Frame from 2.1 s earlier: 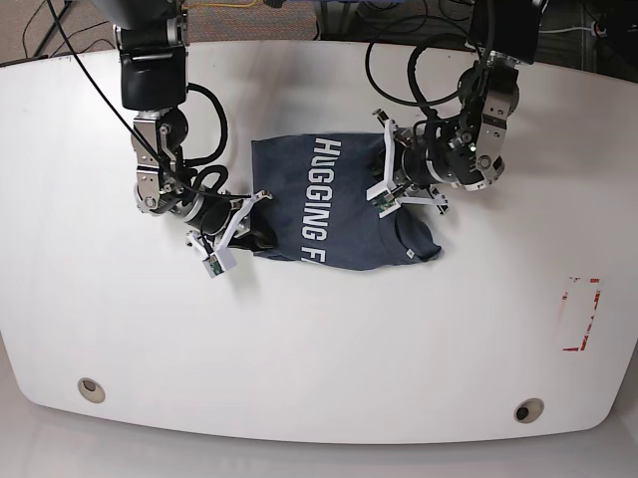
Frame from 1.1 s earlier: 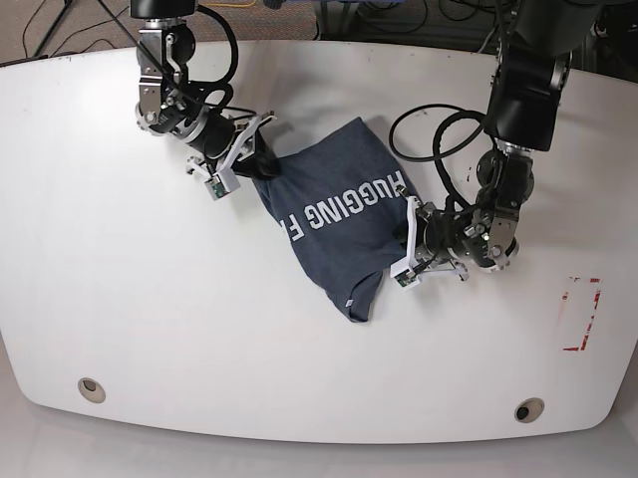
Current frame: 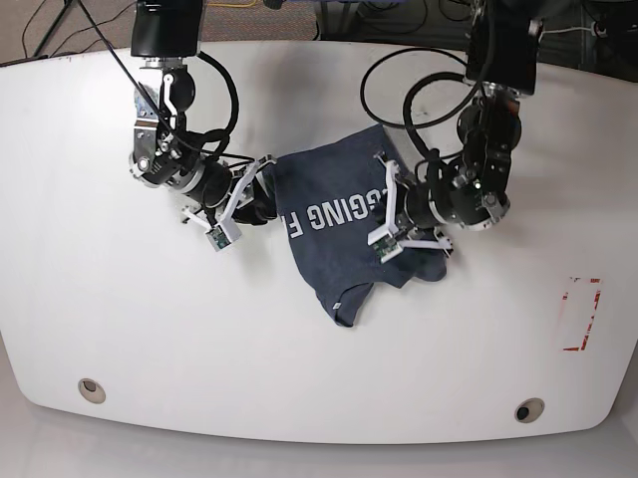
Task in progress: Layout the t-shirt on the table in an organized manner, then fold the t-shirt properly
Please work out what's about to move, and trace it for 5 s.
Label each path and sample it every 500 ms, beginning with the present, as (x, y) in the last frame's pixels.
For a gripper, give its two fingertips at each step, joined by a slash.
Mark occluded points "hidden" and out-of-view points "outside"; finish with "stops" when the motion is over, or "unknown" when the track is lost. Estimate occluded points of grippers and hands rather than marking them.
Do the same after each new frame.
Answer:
navy printed t-shirt: (356, 219) (360, 209) (364, 202) (365, 203) (365, 203) (365, 203) (365, 203) (412, 198) (488, 190) (553, 185) (592, 175)
robot's left gripper: (377, 226)/(376, 224) (381, 191)/(379, 189) (405, 192)/(403, 190) (421, 207)/(419, 204) (379, 258)/(377, 255) (335, 285)/(333, 283) (319, 231)/(316, 230) (359, 216)/(357, 215) (459, 201)/(457, 200) (506, 194)/(504, 192) (553, 180)/(551, 178)
robot's right gripper: (270, 222)/(264, 226) (286, 193)/(280, 196) (293, 162)/(287, 166) (294, 155)/(287, 159) (277, 177)/(270, 181) (220, 193)/(213, 196) (217, 193)/(209, 196) (217, 196)/(210, 200) stops

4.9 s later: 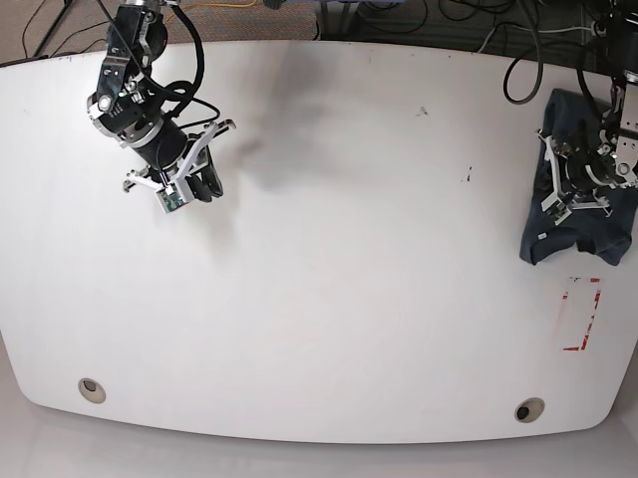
navy printed t-shirt: (586, 178) (616, 164) stops
robot's left gripper: (543, 183)/(542, 182) (585, 173)/(584, 171) (545, 212)/(543, 211) (495, 213)/(493, 212) (461, 124)/(459, 123) (453, 49)/(451, 48) outside outside outside outside (450, 6)/(448, 6)
robot's right gripper: (218, 198)/(210, 202) (218, 197)/(210, 201) (218, 207)/(210, 211) (208, 199)/(200, 203) (206, 130)/(198, 133) (202, 63)/(195, 66) (199, 5)/(195, 7) outside outside outside outside

